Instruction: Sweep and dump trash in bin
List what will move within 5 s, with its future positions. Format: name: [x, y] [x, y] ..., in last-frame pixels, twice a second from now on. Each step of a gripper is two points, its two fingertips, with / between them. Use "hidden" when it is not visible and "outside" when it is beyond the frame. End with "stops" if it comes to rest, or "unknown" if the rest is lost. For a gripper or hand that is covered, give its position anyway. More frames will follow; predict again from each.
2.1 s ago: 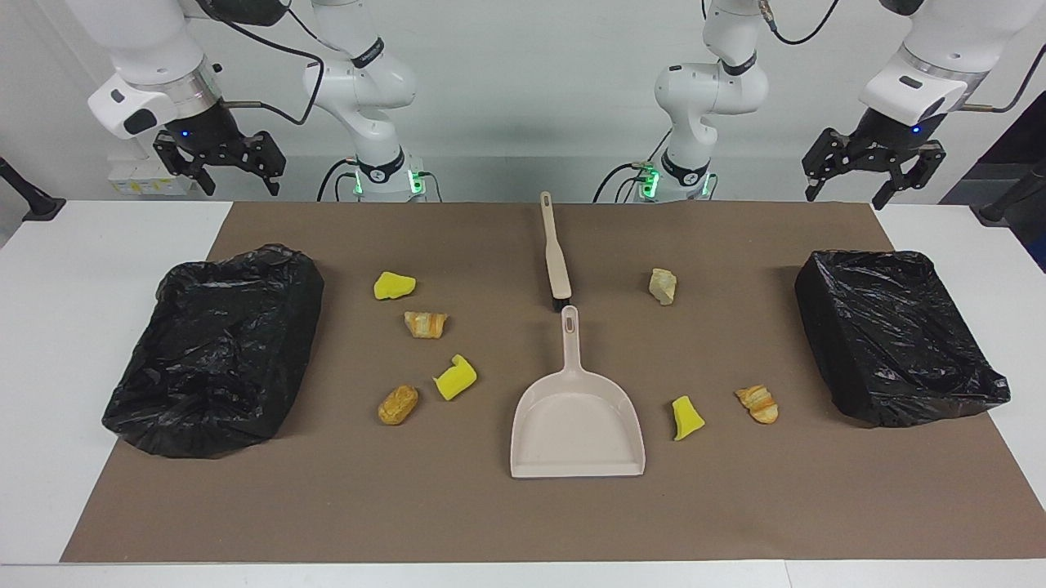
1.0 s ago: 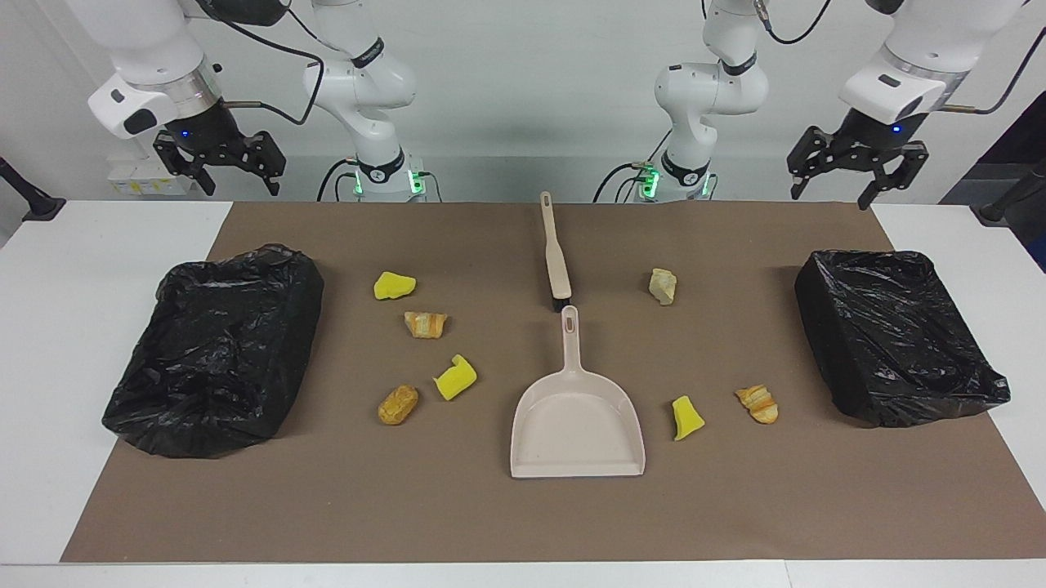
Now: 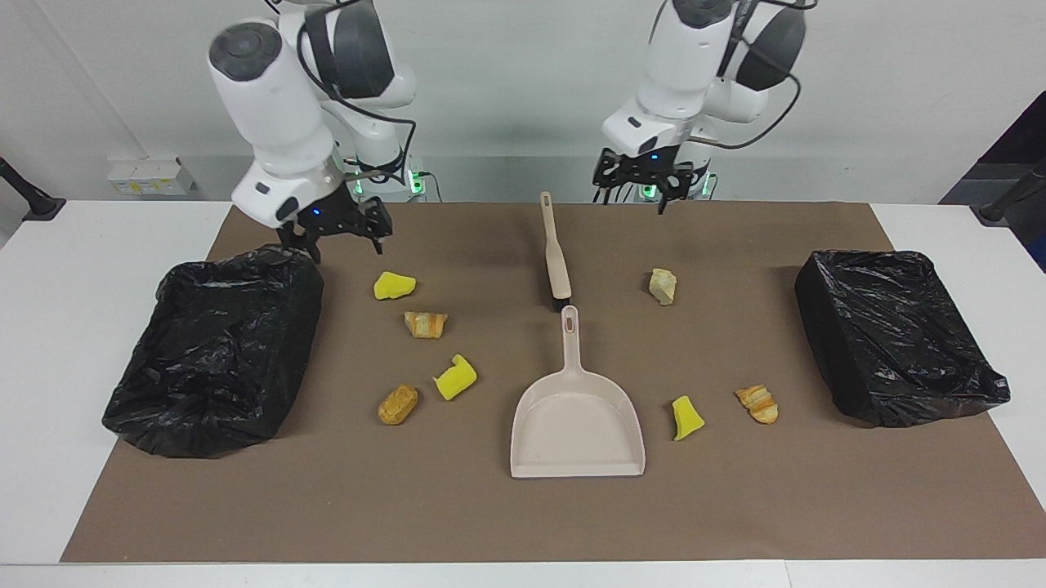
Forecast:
beige hand brush: [556, 255] [556, 255] [556, 255] hidden hidden [639, 256] [648, 253] [667, 248] [653, 248] [661, 274] [676, 309]
pale bread chunk: [662, 286] [662, 286] [662, 286] [662, 286] [662, 286] [662, 286] [662, 286] [662, 286] [662, 286] [664, 304] [665, 330]
robot's left gripper: [608, 203]/[659, 211] [549, 208]/[592, 214] [525, 216]/[563, 220] [537, 222]/[553, 223] [551, 219]/[562, 220] [594, 215]/[605, 214] [642, 217]/[653, 211] [631, 220]/[639, 212] [607, 229]/[612, 221] [614, 266]/[616, 257] [631, 305]/[631, 295]
robot's right gripper: [320, 259]/[377, 250] [407, 313]/[459, 303] [491, 343]/[541, 334] [534, 356]/[579, 349] [554, 352]/[585, 347] [560, 353]/[576, 351] [543, 363]/[559, 362] [544, 365]/[560, 362] [538, 360]/[555, 357] [534, 355]/[550, 352] [500, 346]/[513, 337]

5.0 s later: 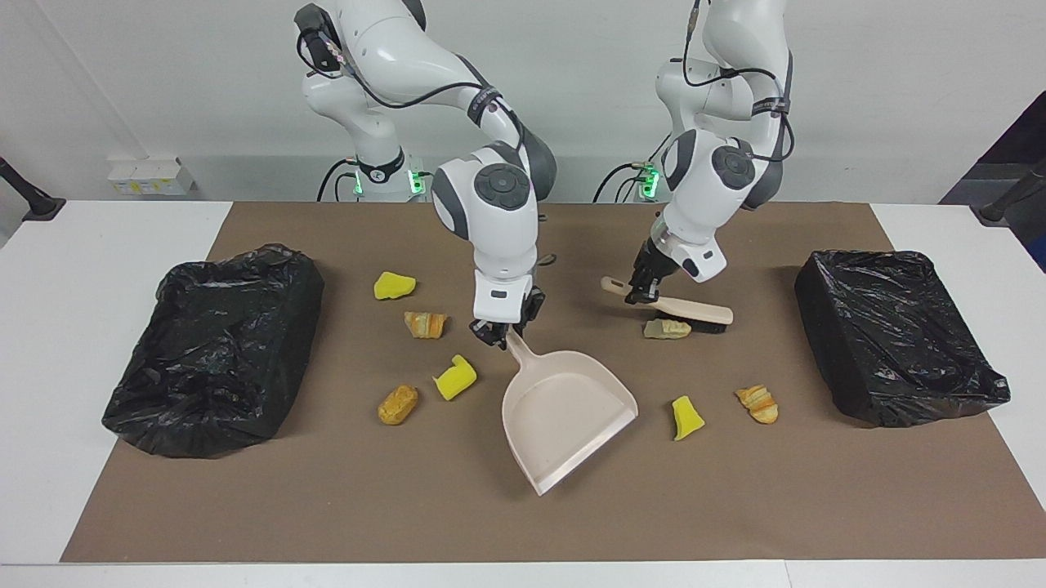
beige dustpan: [562, 410] [554, 373] [545, 358] stops
beige hand brush: [675, 307] [688, 331] [731, 342] [728, 331] [689, 335] [634, 330] [584, 319] [614, 325] [679, 364] [725, 404] [716, 404]
pale bread chunk: [665, 328] [668, 349] [668, 350] [668, 350] [651, 348] [609, 345] [552, 341] stops
yellow sponge wedge: [686, 418] [686, 418] [686, 418] [686, 418] [680, 421] [662, 430] [662, 430] [662, 430] [662, 430] [662, 430] [649, 423]
croissant end piece: [757, 403] [757, 403] [757, 403] [751, 400] [709, 400] [649, 397] [606, 386] stops
robot's left gripper: [630, 303]/[630, 293] [639, 319]/[641, 309] [686, 312]/[693, 305] [691, 289]/[701, 285] [659, 285]/[670, 283] [614, 286]/[625, 285] [569, 269]/[580, 270] [600, 274]/[612, 275] [673, 312]/[686, 314] [733, 350]/[747, 354] [731, 352]/[744, 357]
robot's right gripper: [503, 347]/[517, 339] [484, 335]/[492, 322] [477, 335]/[482, 321] [477, 339]/[481, 325] [479, 343]/[482, 329] [482, 347]/[486, 334] [482, 349]/[486, 336] [481, 350]/[484, 337] [480, 351]/[483, 337] [475, 344]/[479, 331] [475, 343]/[479, 330]

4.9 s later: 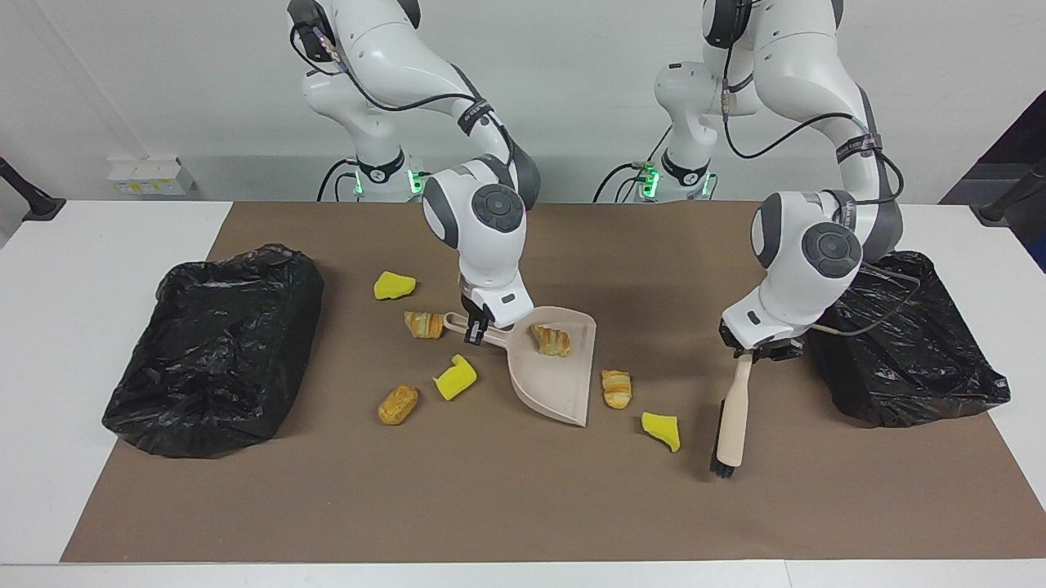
beige dustpan: [541, 361] [546, 360] [547, 361] [531, 371] [492, 368] [409, 357] [297, 335] [179, 300] [154, 298] [124, 271] [173, 282]
beige hand brush: [732, 412] [664, 381] [606, 354] [604, 350] [597, 337] [576, 287] [561, 247] stops
pale bread chunk: [551, 340] [556, 339] [554, 338] [525, 352] [482, 350] [401, 339] [289, 317] [176, 283] [192, 301] [220, 297] hidden
yellow sponge wedge: [662, 430] [609, 403] [555, 385] [534, 394] [493, 393] [410, 383] [294, 362] [176, 328] [180, 336] [181, 349] [181, 353]
croissant end piece: [616, 389] [607, 370] [582, 355] [556, 369] [513, 368] [433, 357] [323, 335] [210, 305] [222, 318] [228, 322] hidden
robot's left gripper: [737, 355]/[750, 359] [687, 333]/[699, 338] [620, 308]/[632, 314] [609, 301]/[621, 305] [581, 291]/[593, 291] [558, 245]/[569, 244] [546, 212]/[557, 212] [544, 209]/[554, 209] [544, 209]/[554, 209] [533, 217]/[569, 218] [602, 241]/[651, 247]
robot's right gripper: [475, 343]/[479, 330] [483, 341]/[487, 328] [483, 342]/[487, 329] [466, 349]/[471, 336] [415, 349]/[421, 335] [329, 342]/[336, 326] [200, 321]/[208, 305] [78, 277]/[88, 262] [44, 267]/[54, 250] [9, 227]/[21, 210] [66, 240]/[77, 224]

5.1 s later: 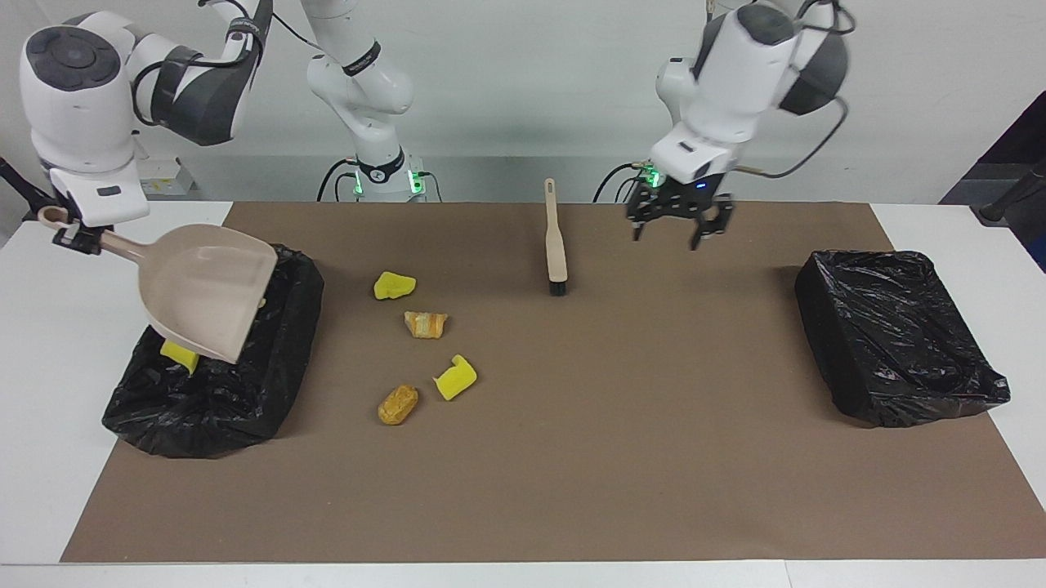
beige dustpan: [194, 289] [287, 322] [362, 347] [447, 367] [514, 388] [553, 400] stops
robot's left gripper: [640, 239]/[692, 247] [758, 197]/[820, 206] [790, 188]/[852, 196] [806, 187]/[869, 193] [806, 185]/[869, 191] [806, 182]/[868, 188] [808, 187]/[872, 193] [719, 250]/[781, 261] [615, 305]/[671, 316] [549, 336]/[597, 343] [533, 336]/[575, 340]
robot's right gripper: [92, 250]/[103, 235] [200, 277]/[214, 263] [298, 285]/[314, 275] [405, 297]/[421, 291] [494, 316]/[510, 314] [539, 335]/[564, 334] [517, 306]/[564, 304] [524, 237]/[567, 235] [529, 204]/[568, 203] [535, 211]/[563, 210] [539, 214]/[558, 214]

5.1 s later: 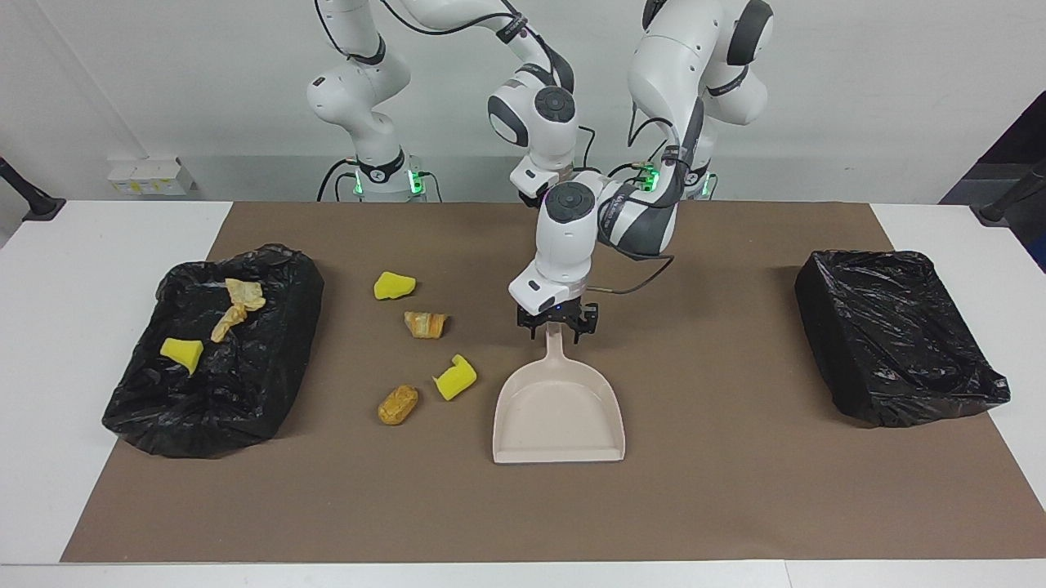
beige dustpan: [557, 402] [559, 407] [568, 405] [569, 396] [561, 375] [559, 354] [561, 346] [562, 345] [561, 349] [563, 351] [573, 354]
beige hand brush: hidden [521, 245] [447, 250] [389, 248] [389, 268] [403, 303] [438, 328] [507, 331] [472, 328] [387, 350] [358, 370]
yellow sponge piece: [394, 286] [394, 286] [394, 286] [394, 286] [401, 295] [421, 322] [461, 341] [581, 343] [589, 344] [593, 345] [602, 346]
striped bread chunk: [425, 325] [425, 325] [425, 325] [425, 325] [425, 325] [444, 337] [487, 341] [572, 356] [579, 359] [583, 361] [593, 362]
notched yellow sponge piece: [456, 377] [456, 377] [456, 377] [456, 377] [456, 377] [456, 377] [459, 382] [507, 398] stops
robot's left gripper: [535, 337]/[574, 341] [555, 347]/[570, 348] [583, 342]/[598, 346] [608, 339]/[620, 348] [615, 340]/[622, 352] [616, 333]/[619, 345] [615, 328]/[618, 340] [616, 325]/[620, 337] [616, 323]/[622, 334] [617, 321]/[623, 332] [629, 319]/[636, 330]
robot's right gripper: [542, 214]/[557, 214] [527, 212]/[538, 213] [464, 206]/[475, 211] [416, 209]/[424, 217] [414, 231]/[422, 238] [426, 267]/[436, 273] [454, 289]/[465, 292] [505, 294]/[517, 294] [477, 280]/[489, 280] [394, 303]/[407, 303] [338, 322]/[351, 322]

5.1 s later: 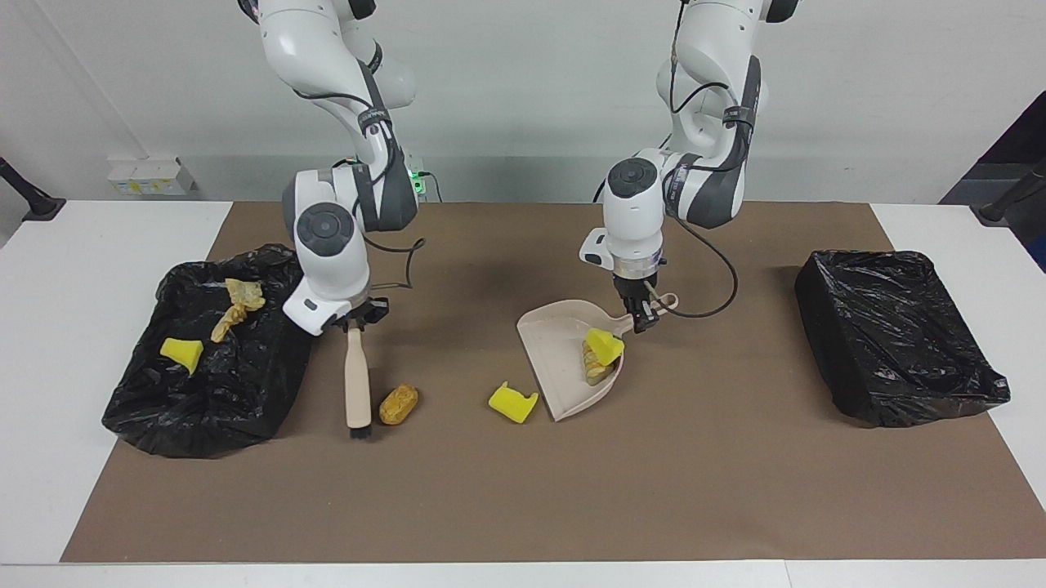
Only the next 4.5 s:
beige dustpan: [577, 354] [598, 369] [598, 369] [599, 369] [619, 364] [697, 351] [823, 328] [910, 306] [956, 291] [977, 281]
beige hand brush: [356, 374] [431, 392] [493, 389] [548, 374] [528, 351] [522, 327] [548, 289] [559, 275] stops
yellow sponge piece: [605, 346] [627, 361] [628, 361] [628, 361] [642, 362] [724, 350] [861, 321] [953, 294] [984, 280] [932, 274]
striped bread chunk: [597, 363] [619, 377] [619, 377] [619, 377] [631, 376] [709, 367] [842, 335] [934, 309] [965, 292] [927, 299]
notched yellow sponge piece: [513, 402] [513, 402] [540, 406] [585, 398] [601, 392] [676, 379] [818, 356] [916, 333] [949, 321] [926, 334]
brown bread nugget: [397, 405] [472, 394] [519, 383] [564, 355] [591, 342] [666, 328] [787, 308] [873, 289] [911, 277] [883, 286]
robot's left gripper: [633, 321]/[639, 332] [653, 333]/[660, 344] [655, 335]/[662, 346] [656, 337]/[663, 348] [671, 342]/[676, 354] [751, 341]/[756, 353] [887, 299]/[899, 310] [986, 261]/[1002, 271] [1039, 245]/outside outside
robot's right gripper: [348, 330]/[361, 329] [410, 351]/[422, 348] [474, 348]/[486, 345] [536, 335]/[547, 332] [507, 305]/[519, 302] [497, 286]/[510, 285] [543, 254]/[554, 254] [549, 236]/[560, 236] [550, 241]/[562, 241] [537, 236]/[578, 237]

